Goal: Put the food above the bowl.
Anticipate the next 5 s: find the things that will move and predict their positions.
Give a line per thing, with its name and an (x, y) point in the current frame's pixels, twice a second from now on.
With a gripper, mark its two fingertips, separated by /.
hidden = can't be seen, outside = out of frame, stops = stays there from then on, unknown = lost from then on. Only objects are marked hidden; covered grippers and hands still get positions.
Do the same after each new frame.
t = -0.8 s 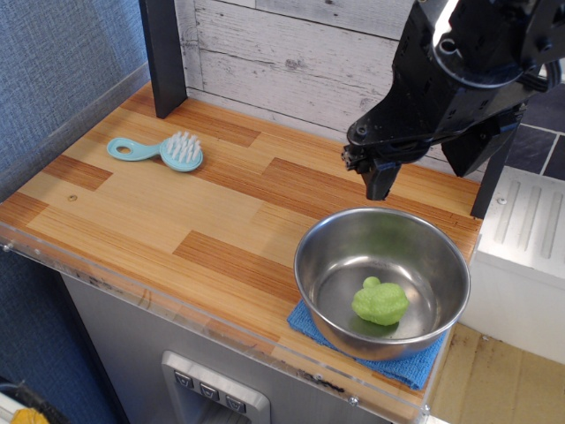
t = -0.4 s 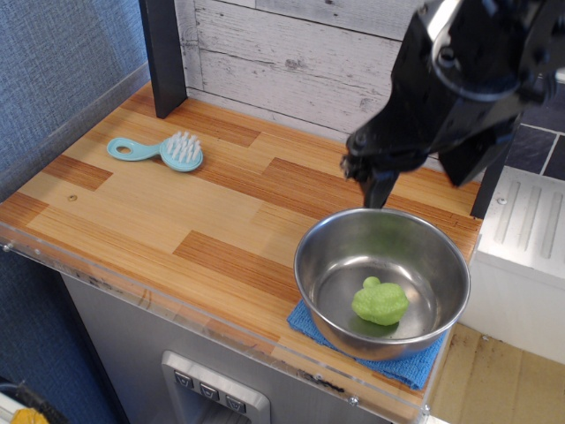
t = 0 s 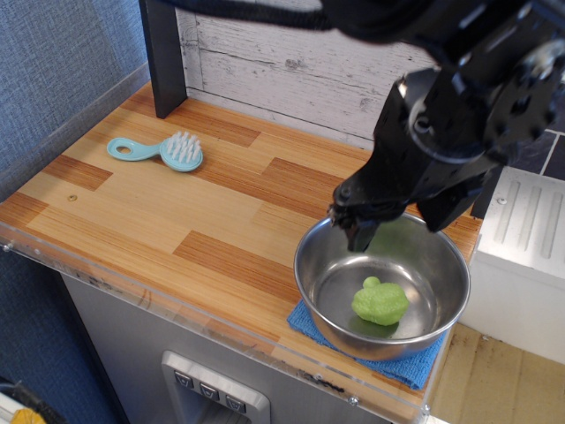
green toy broccoli: (380, 301) (386, 302) (392, 303) (393, 303) (381, 268) (373, 208) (369, 166) (387, 164) (404, 183) (405, 192) (403, 193)
black robot gripper: (357, 249)/(434, 230) (361, 280)/(430, 262) (365, 310)/(426, 294) (365, 323)/(422, 307) (351, 286)/(408, 271) (342, 226)/(400, 208) (343, 185)/(396, 166) (365, 181)/(412, 165) (381, 199)/(430, 181) (388, 208)/(441, 188) (391, 186)/(450, 166)

